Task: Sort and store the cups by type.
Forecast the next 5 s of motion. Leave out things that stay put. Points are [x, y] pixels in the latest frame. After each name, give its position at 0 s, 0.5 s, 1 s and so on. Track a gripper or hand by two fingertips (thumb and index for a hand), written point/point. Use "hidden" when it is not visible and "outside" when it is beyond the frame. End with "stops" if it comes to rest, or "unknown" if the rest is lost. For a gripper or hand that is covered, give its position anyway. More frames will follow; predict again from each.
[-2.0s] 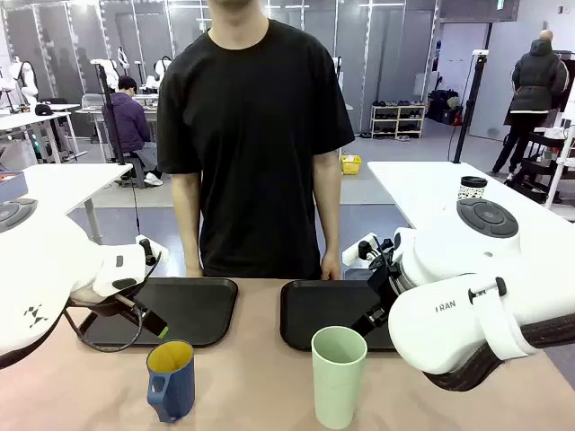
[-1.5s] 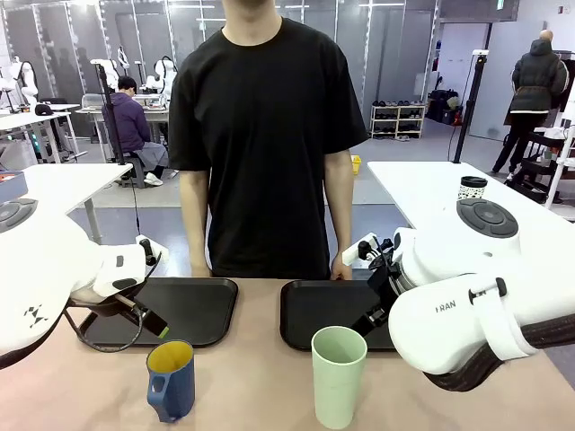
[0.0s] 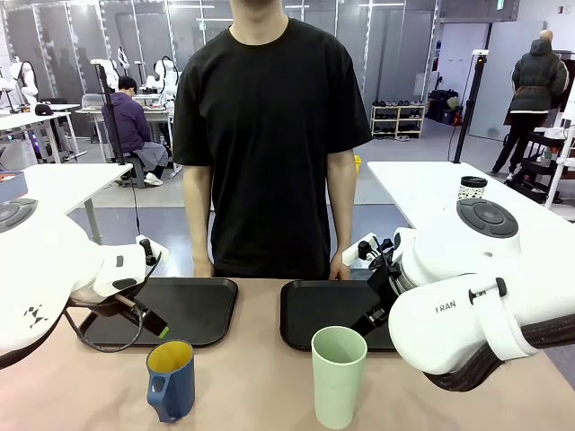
hand on the left: [214, 286]/[208, 298] [213, 286]/[207, 298] [213, 286]/[206, 299] [212, 286]/[206, 299] [212, 286]/[206, 299] [213, 286]/[207, 298] [215, 286]/[208, 298] [213, 286]/[207, 298] [210, 285]/[203, 298] [202, 285]/[196, 297] [201, 285]/[195, 298]
hand on the right: [330, 280]/[339, 288] [329, 281]/[338, 289] [329, 281]/[338, 289] [329, 282]/[338, 289] [327, 281]/[336, 289] [325, 280]/[334, 288] [323, 280]/[332, 288] [323, 278]/[331, 286] [316, 259]/[323, 269] [299, 198]/[322, 224] [293, 210]/[316, 240]
robot's left gripper: [162, 332]/[133, 312] [162, 320]/[134, 301] [166, 259]/[135, 239] [160, 244]/[128, 222] [159, 244]/[128, 222] [135, 263]/[103, 248] [127, 273]/[94, 266] stops
robot's right gripper: [389, 308]/[358, 331] [396, 289]/[366, 312] [417, 208]/[380, 232] [428, 203]/[388, 226] [427, 202]/[387, 225] [448, 226]/[410, 242] [466, 257]/[428, 264] [463, 252]/[425, 258] stops

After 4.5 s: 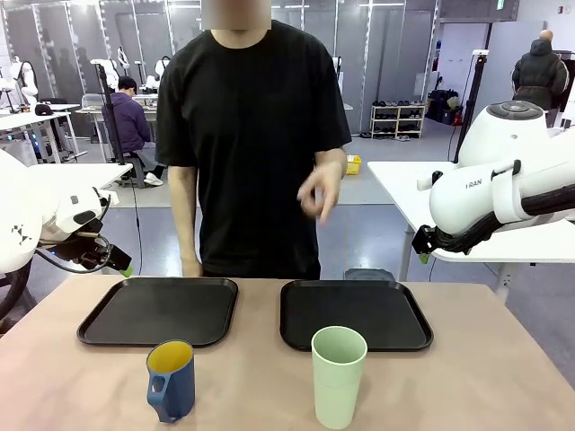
hand on the left: [202, 285]/[196, 297] [201, 285]/[195, 298] [200, 286]/[194, 298] [210, 286]/[204, 299] [212, 286]/[206, 299] stops
hand on the right: [299, 198]/[322, 224] [293, 210]/[316, 240] [287, 222]/[311, 255] [288, 227]/[309, 262] [288, 228]/[308, 263] [288, 228]/[306, 264] [286, 228]/[304, 263] [286, 227]/[304, 262] [289, 227]/[307, 262] stops
robot's right gripper: [463, 253]/[425, 258] [463, 253]/[425, 258] [462, 252]/[424, 258] [437, 237]/[416, 259] [435, 241]/[435, 270] [433, 248]/[437, 278] [430, 255]/[439, 285] [425, 297]/[444, 331] [388, 327]/[410, 367] [368, 352]/[391, 392] [364, 350]/[380, 390]

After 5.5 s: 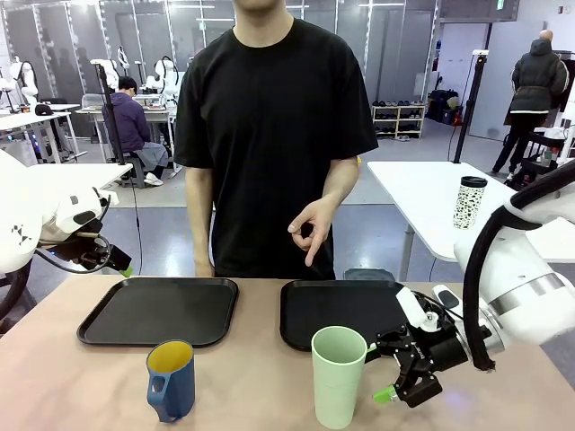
robot's right gripper: [360, 361]/[372, 398] [359, 360]/[371, 398] [354, 369]/[368, 407] [352, 365]/[364, 403] [346, 356]/[359, 394] [344, 353]/[356, 390] [338, 359]/[351, 398] [325, 365]/[339, 403] [317, 370]/[331, 407] [312, 367]/[327, 402] [309, 366]/[322, 393]

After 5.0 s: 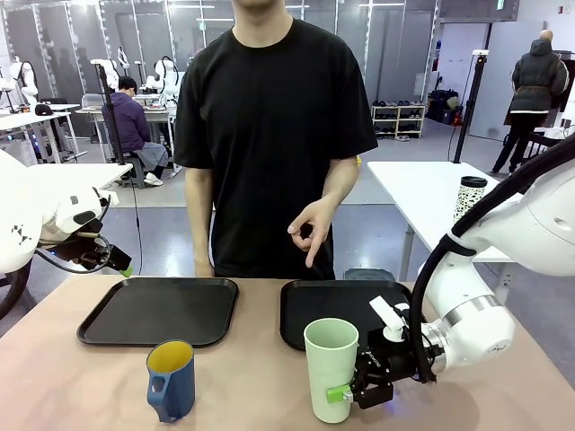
light green cup: [331, 368] [332, 359] [341, 342] [343, 339] [343, 339] [343, 339] [343, 339] [346, 330] [359, 295] [369, 260] [370, 256]
hand on the left: [214, 286]/[208, 299] [214, 288]/[208, 301] [214, 290]/[208, 302] [214, 290]/[208, 303] [212, 289]/[206, 301] [208, 286]/[202, 299] [199, 285]/[193, 297] [198, 285]/[192, 297] [204, 286]/[197, 299] [210, 287]/[204, 300] [214, 287]/[208, 300]
hand on the right: [289, 232]/[309, 267] [311, 260]/[320, 266] [325, 276]/[334, 284] [327, 280]/[336, 288] [321, 255]/[330, 264] [305, 167]/[316, 185] [292, 218]/[308, 250] [289, 220]/[306, 252] [292, 224]/[308, 257] [294, 227]/[309, 261] [296, 227]/[311, 260]
robot's right gripper: [309, 366]/[322, 393] [311, 352]/[325, 384] [321, 335]/[335, 368] [321, 334]/[335, 367] [321, 334]/[335, 367] [321, 334]/[335, 367] [321, 334]/[335, 367] [322, 332]/[335, 364] [340, 291]/[349, 317] [357, 251]/[359, 270] [358, 252]/[360, 270]

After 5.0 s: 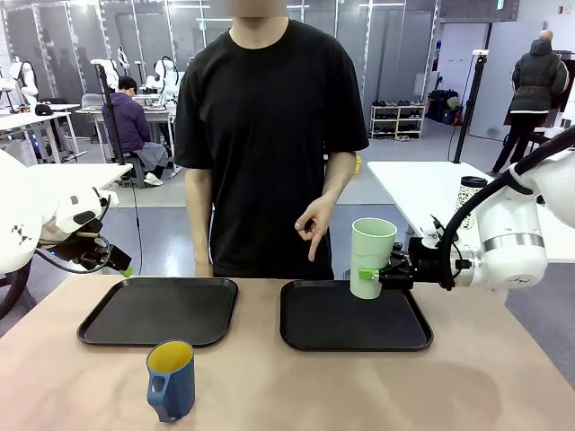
light green cup: [370, 256] [364, 273] [356, 279] [354, 285] [354, 287] [354, 287] [356, 287] [359, 288] stops
hand on the right: [296, 227]/[311, 260] [296, 226]/[310, 260] [296, 227]/[310, 261] [295, 227]/[310, 262] [298, 235]/[312, 264] [316, 265]/[325, 274] [332, 278]/[340, 287] stops
robot's right gripper: [358, 252]/[360, 270] [352, 268]/[352, 286] [345, 274]/[345, 292] [344, 281]/[343, 298] [345, 282]/[344, 301] [348, 281]/[346, 301] [358, 281]/[356, 301] [375, 285]/[374, 304] [396, 288]/[395, 307] [411, 286]/[409, 306] [409, 287]/[408, 307]

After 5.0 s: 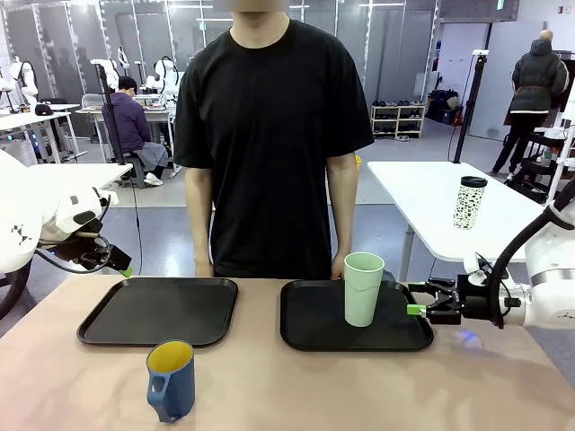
hand on the left: [214, 286]/[208, 299] [212, 285]/[206, 297] [214, 274]/[206, 288] [215, 263]/[199, 286] [215, 252]/[185, 290] [214, 252]/[188, 289] [216, 253]/[191, 290] [221, 255]/[194, 291] stops
hand on the right: [332, 279]/[341, 287] [330, 279]/[339, 287] [330, 281]/[339, 288] [327, 280]/[335, 287] [322, 277]/[330, 284] [321, 272]/[326, 279] [326, 271]/[330, 279] [335, 273]/[341, 281] [344, 274]/[351, 284] stops
robot's left gripper: [128, 273]/[96, 267] [128, 273]/[96, 267] [128, 273]/[95, 267] [128, 273]/[95, 267] [128, 273]/[95, 267] [128, 273]/[95, 267] [128, 273]/[95, 267] [124, 276]/[95, 265] [94, 301]/[95, 271] [83, 330]/[100, 296] [84, 326]/[100, 293]
robot's right gripper: [409, 287]/[408, 307] [409, 287]/[408, 307] [424, 293]/[426, 319] [457, 291]/[472, 326] [464, 301]/[478, 334] stops

